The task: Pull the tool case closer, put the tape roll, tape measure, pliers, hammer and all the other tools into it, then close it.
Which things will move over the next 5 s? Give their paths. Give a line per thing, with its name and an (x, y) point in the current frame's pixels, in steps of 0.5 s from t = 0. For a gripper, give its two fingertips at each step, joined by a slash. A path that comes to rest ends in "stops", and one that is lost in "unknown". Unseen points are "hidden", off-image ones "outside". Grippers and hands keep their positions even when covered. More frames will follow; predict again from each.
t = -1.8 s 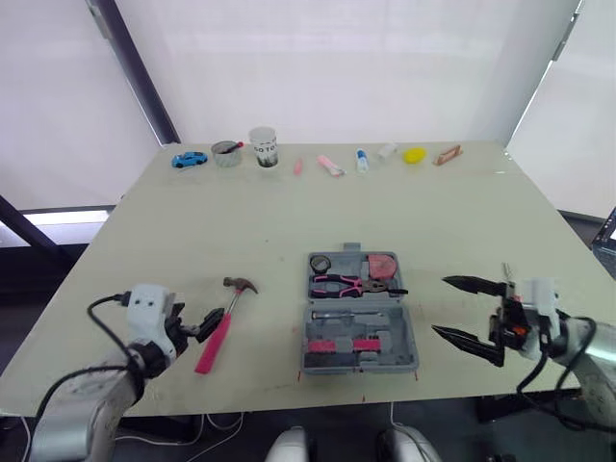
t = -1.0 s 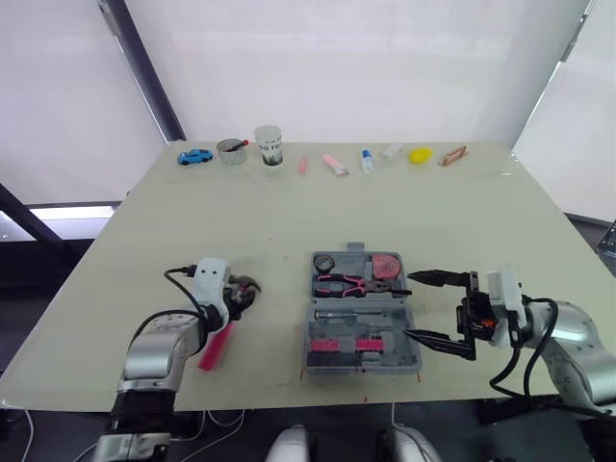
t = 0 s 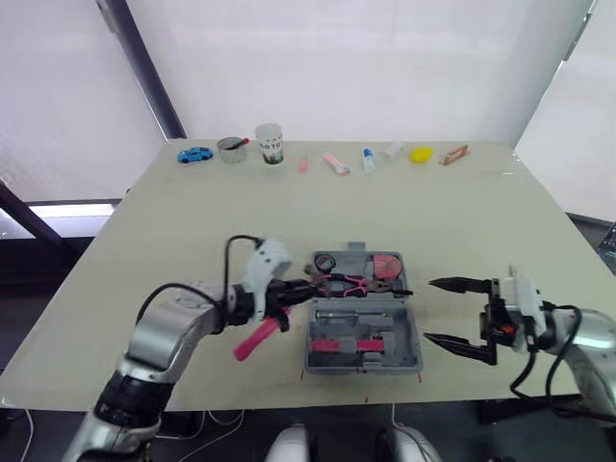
pink-handled claw hammer: (285, 313) (336, 306) (354, 318) (359, 323) (359, 326) (359, 330) stops
left gripper: (313, 285)/(317, 291) (369, 295)/(373, 300) (389, 317)/(393, 322) (393, 325)/(397, 332) (391, 323)/(396, 331) (383, 319)/(388, 328) (367, 317)/(370, 324) (348, 305)/(351, 311) (327, 287)/(332, 291) (245, 309)/(266, 318) (215, 321)/(247, 334)
right gripper: (428, 282)/(423, 334) (475, 291)/(468, 338) (485, 291)/(475, 338) (498, 297)/(487, 343) (505, 298)/(494, 346) (503, 297)/(492, 343) (496, 292)/(486, 338) (480, 286)/(469, 329) (458, 278)/(444, 317) (477, 297)/(459, 330) (529, 316)/(501, 338)

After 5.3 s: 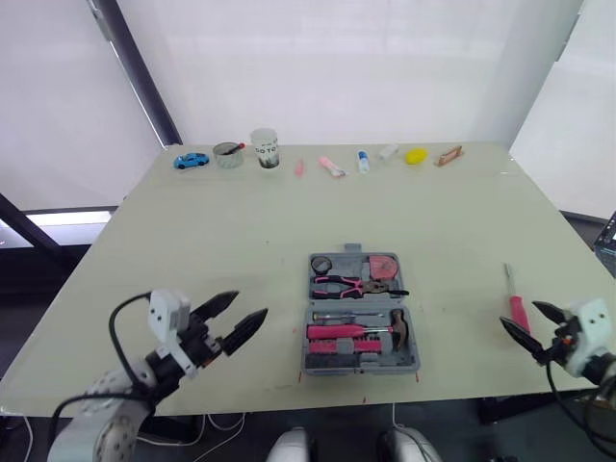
pink-handled screwdriver: (518, 306) (518, 306) (512, 307) (486, 314) (468, 321) (467, 324) (467, 325) (466, 323) (466, 324) (468, 326) (477, 324)
left gripper: (240, 292)/(269, 308) (269, 285)/(285, 324) (289, 282)/(296, 337) (276, 290)/(282, 342) (265, 300)/(269, 351) (257, 308)/(261, 359) (255, 310)/(260, 360) (254, 316)/(261, 368) (255, 317)/(263, 369) (257, 314)/(266, 365) (263, 312)/(270, 362)
right gripper: (531, 301)/(500, 317) (524, 298)/(505, 305) (513, 297)/(504, 298) (485, 304)/(476, 305) (469, 306)/(453, 310) (475, 298)/(452, 308) (484, 298)/(458, 304) (483, 324)/(447, 308) (480, 331)/(449, 313) (475, 326)/(460, 318) (480, 325)/(472, 320)

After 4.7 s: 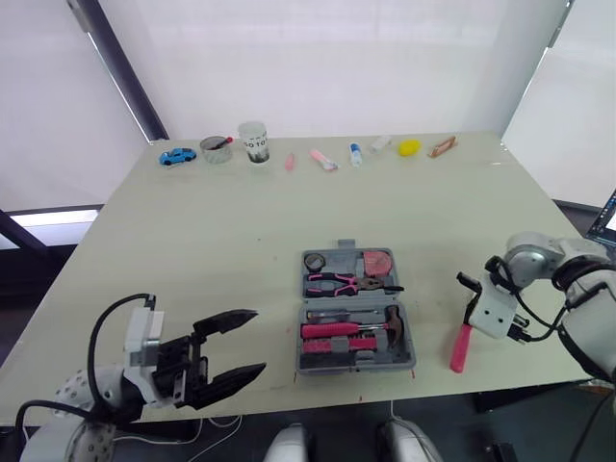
pink-handled screwdriver: (469, 327) (483, 321) (484, 325) (485, 323) (497, 347) (447, 318) (449, 316) (451, 314) (437, 317) (423, 320) (389, 344)
left gripper: (258, 313)/(267, 364) (267, 311)/(272, 361) (266, 317)/(272, 367) (266, 316)/(274, 365) (267, 312)/(274, 361) (269, 311)/(274, 364) (269, 298)/(275, 352) (270, 286)/(275, 341) (264, 289)/(266, 344) (257, 292)/(256, 346) (227, 318)/(222, 370)
right gripper: (473, 323)/(464, 320) (485, 326)/(477, 320) (491, 351)/(459, 324) (478, 338)/(468, 328) (483, 354)/(477, 343) (445, 308)/(437, 313) (450, 304)/(431, 312) (455, 299)/(424, 311) (436, 304)/(416, 317) (416, 309)/(407, 323) (377, 336)/(375, 352)

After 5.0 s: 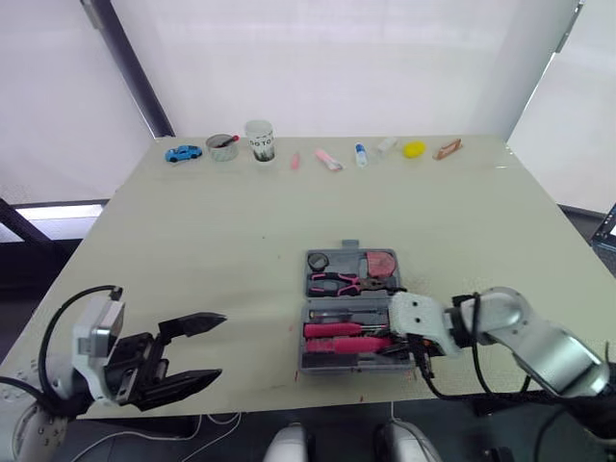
pink-handled screwdriver: (389, 344) (363, 352) (354, 357) (353, 360) (353, 361) (353, 362) (353, 362) (353, 362) (353, 362) (352, 364) (353, 368)
left gripper: (227, 318)/(222, 370) (225, 322)/(221, 374) (223, 323)/(220, 376) (229, 321)/(226, 373) (236, 314)/(239, 363) (229, 313)/(244, 347) (206, 326)/(234, 341) (233, 308)/(246, 318) (284, 305)/(286, 308) (309, 303)/(310, 306) (309, 307)/(309, 310)
right gripper: (377, 336)/(375, 352) (363, 347)/(362, 360) (352, 350)/(351, 364) (339, 356)/(337, 361) (348, 349)/(347, 354) (389, 340)/(383, 351) (491, 320)/(470, 345) (442, 302)/(434, 314) (415, 304)/(414, 307) (397, 303)/(397, 306) (397, 305)/(397, 308)

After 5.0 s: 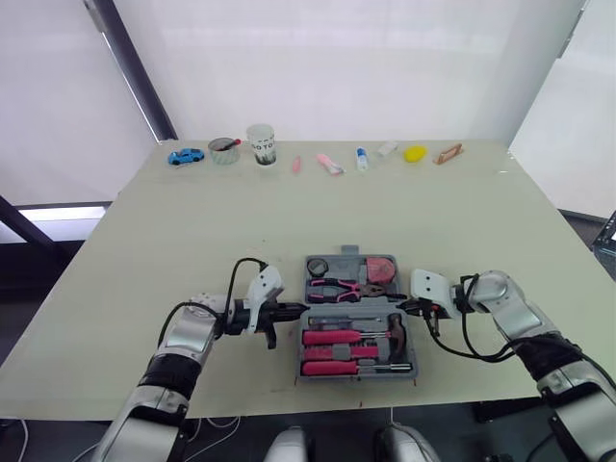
pink-handled claw hammer: (355, 336) (356, 342) (356, 348) (356, 354) stops
pink-handled screwdriver: (353, 368) (353, 375) (353, 383) (354, 389) (355, 392) stops
grey plastic tool case: (356, 318) (356, 323) (356, 329) (356, 335) (356, 338) stops
left gripper: (309, 307)/(309, 310) (309, 313)/(309, 315) (309, 318)/(308, 321) (309, 323)/(308, 326) (308, 326)/(307, 329) (308, 327)/(307, 330) (283, 329)/(289, 342) (256, 317)/(270, 340) (289, 316)/(294, 327) (324, 343)/(324, 347) (318, 350)/(318, 354)
right gripper: (397, 305)/(397, 308) (397, 311)/(397, 314) (398, 316)/(398, 319) (398, 321)/(398, 324) (398, 321)/(398, 324) (398, 321)/(398, 324) (425, 317)/(422, 332) (460, 307)/(453, 336) (436, 295)/(427, 315) (400, 290)/(392, 302) (385, 292)/(382, 297)

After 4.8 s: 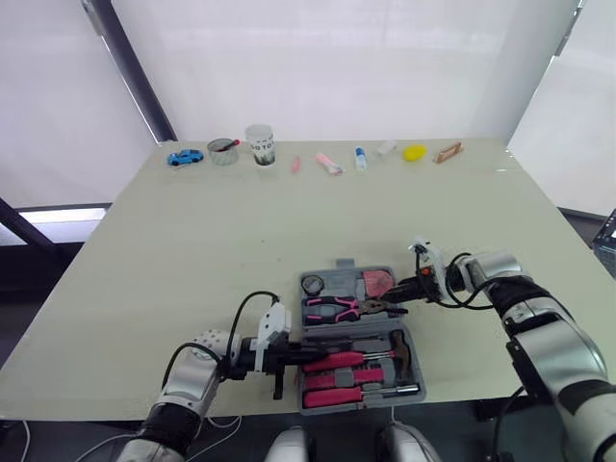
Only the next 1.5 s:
left gripper: (328, 351)/(328, 355) (302, 349)/(302, 352) (275, 346)/(277, 350) (254, 345)/(256, 347)
right gripper: (383, 294)/(380, 299) (387, 289)/(385, 294) (391, 285)/(390, 289) (395, 281)/(394, 285)

